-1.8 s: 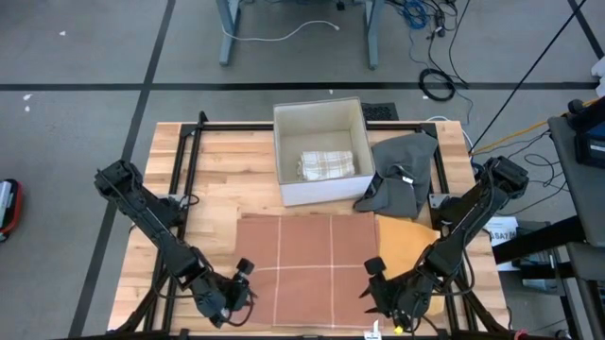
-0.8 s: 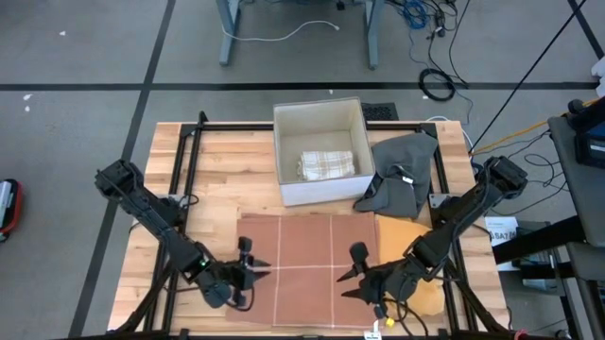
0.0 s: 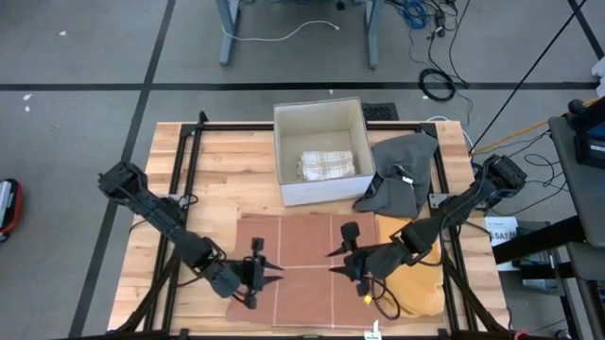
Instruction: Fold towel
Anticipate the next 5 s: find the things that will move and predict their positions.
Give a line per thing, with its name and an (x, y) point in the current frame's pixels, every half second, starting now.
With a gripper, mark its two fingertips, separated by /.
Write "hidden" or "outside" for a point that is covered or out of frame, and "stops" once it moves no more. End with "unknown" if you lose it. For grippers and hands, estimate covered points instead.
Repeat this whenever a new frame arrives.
robot's left gripper: (284, 270)/(283, 277) (329, 271)/(327, 278) (344, 287)/(341, 293) (346, 282)/(343, 289) (345, 282)/(342, 289) (346, 281)/(342, 287) (341, 300)/(337, 306) (339, 314)/(334, 320) (342, 287)/(340, 293) (331, 303)/(328, 309) (340, 305)/(336, 312)
robot's right gripper: (329, 269)/(326, 257) (369, 235)/(370, 225) (377, 234)/(381, 225) (369, 231)/(376, 224) (374, 233)/(382, 228) (364, 232)/(372, 228) (367, 232)/(368, 232) (365, 231)/(365, 231) (349, 231)/(349, 231) (341, 225)/(341, 225) (338, 218)/(338, 218)

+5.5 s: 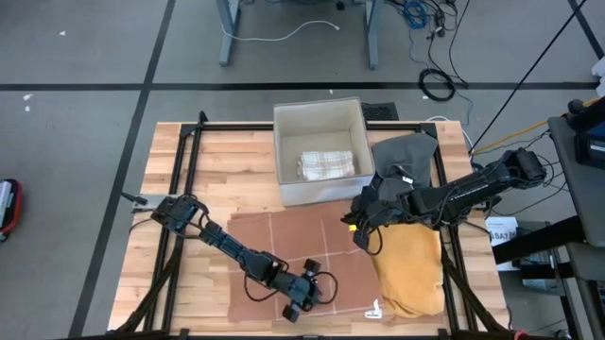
robot's left gripper: (321, 296)/(318, 302) (301, 291)/(298, 297) (301, 290)/(298, 295) (293, 273)/(290, 279) (291, 273)/(289, 279) (311, 298)/(308, 305) (328, 312)/(325, 319) (334, 316)/(330, 323) (332, 316)/(329, 324) (336, 311)/(332, 323) (346, 303)/(344, 314)
robot's right gripper: (341, 219)/(341, 218) (349, 229)/(349, 229) (362, 237)/(362, 237) (373, 231)/(373, 230) (377, 232)/(375, 222) (373, 278)/(366, 267) (371, 325)/(363, 316) (361, 326)/(353, 317) (346, 313)/(345, 312) (343, 304)/(343, 303) (340, 298)/(339, 297)

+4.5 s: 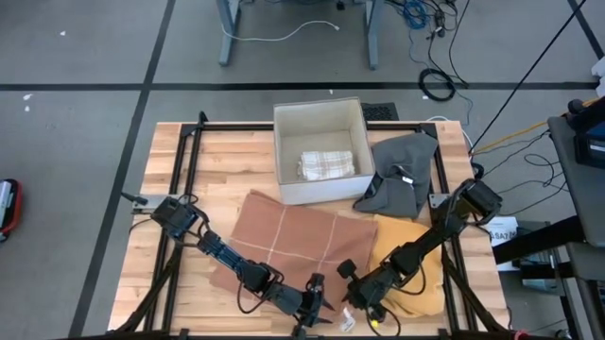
robot's left gripper: (336, 311)/(332, 323) (346, 303)/(344, 314) (347, 316)/(345, 328) (347, 315)/(345, 327) (345, 319)/(341, 330) (345, 313)/(340, 330) (342, 307)/(337, 323) (334, 298)/(329, 314) (341, 301)/(337, 317) (342, 298)/(338, 314) (337, 282)/(335, 297)
robot's right gripper: (343, 304)/(343, 303) (340, 298)/(339, 297) (362, 313)/(354, 305) (354, 306)/(346, 294) (346, 302)/(339, 292) (330, 292)/(324, 282) (325, 284)/(320, 273) (325, 284)/(320, 274) (325, 284)/(320, 274) (324, 283)/(319, 273) (319, 275)/(315, 265)

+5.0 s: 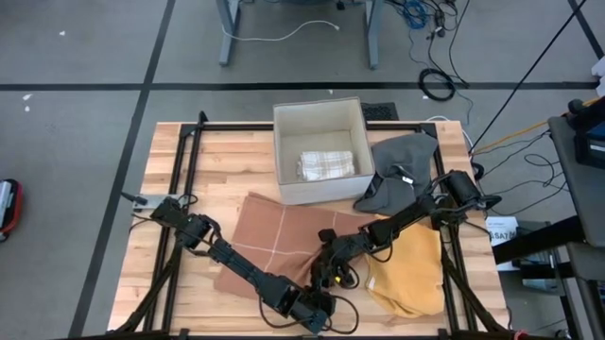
brown checked towel: (289, 252) (288, 251) (287, 250) (286, 249) (285, 248) (279, 248) (273, 247) (271, 249) (270, 250) (272, 254) (281, 265)
robot's left gripper: (337, 282)/(335, 297) (327, 269)/(325, 284) (316, 280)/(313, 295) (316, 277)/(313, 292) (315, 280)/(314, 287) (302, 286)/(302, 287) (288, 287)/(288, 288) (286, 292)/(286, 292) (294, 302)/(293, 302) (291, 303)/(291, 304) (300, 331)/(299, 331)
robot's right gripper: (319, 275)/(315, 265) (311, 263)/(309, 252) (310, 262)/(307, 251) (308, 261)/(306, 251) (308, 261)/(305, 251) (318, 262)/(313, 248) (353, 274)/(346, 261) (356, 263)/(352, 250) (352, 258)/(351, 257) (355, 254)/(355, 254) (358, 245)/(358, 245)

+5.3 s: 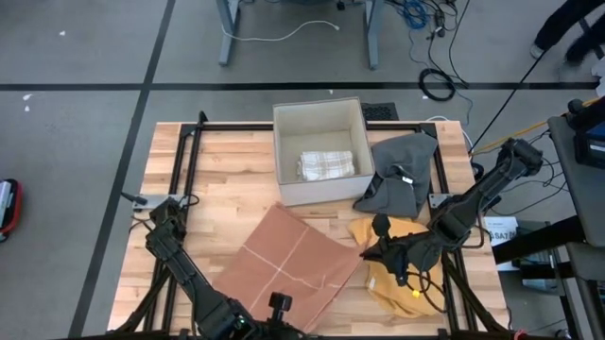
brown checked towel: (286, 272) (283, 270) (301, 258) (326, 240) (333, 218) (315, 236) (304, 262) (304, 273) (304, 273) (303, 268) (303, 265)
robot's left gripper: outside (296, 338)/(296, 338) (295, 314)/(295, 315) (285, 250)/(285, 250) (286, 191)/(286, 191) (277, 258)/(277, 258) (276, 313)/(276, 314) (273, 318)/(273, 319) (265, 292)/(265, 292) (260, 271)/(260, 271) (255, 261)/(255, 262)
robot's right gripper: (361, 255)/(361, 255) (346, 241)/(346, 241) (353, 221)/(353, 221) (368, 199)/(368, 199) (370, 167)/(370, 167) (369, 236)/(369, 236) (366, 284)/(366, 284) (357, 282)/(357, 282) (340, 247)/(340, 247) (332, 235)/(332, 235) (330, 226)/(330, 226)

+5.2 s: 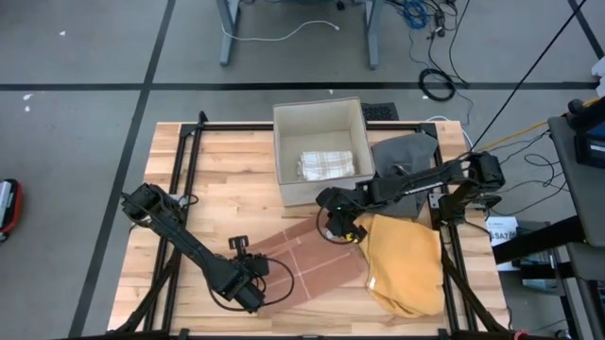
brown checked towel: (303, 264) (302, 263) (301, 263) (300, 263) (300, 263) (300, 263) (300, 262) (300, 260) (299, 259) (294, 258) (289, 258)
robot's left gripper: (252, 262)/(252, 263) (253, 256)/(254, 259) (245, 244)/(246, 250) (240, 239)/(242, 245) (293, 256)/(294, 263) (309, 244)/(309, 250) (310, 237)/(311, 243) (310, 233)/(311, 239) (306, 240)/(308, 246) (304, 242)/(306, 247) (294, 245)/(293, 250)
robot's right gripper: (327, 226)/(327, 226) (328, 219)/(324, 214) (329, 228)/(322, 219) (335, 255)/(326, 247) (348, 283)/(339, 275) (353, 283)/(346, 273) (355, 270)/(351, 260) (350, 265)/(350, 264) (349, 265)/(349, 265) (346, 280)/(345, 279) (355, 284)/(348, 274)

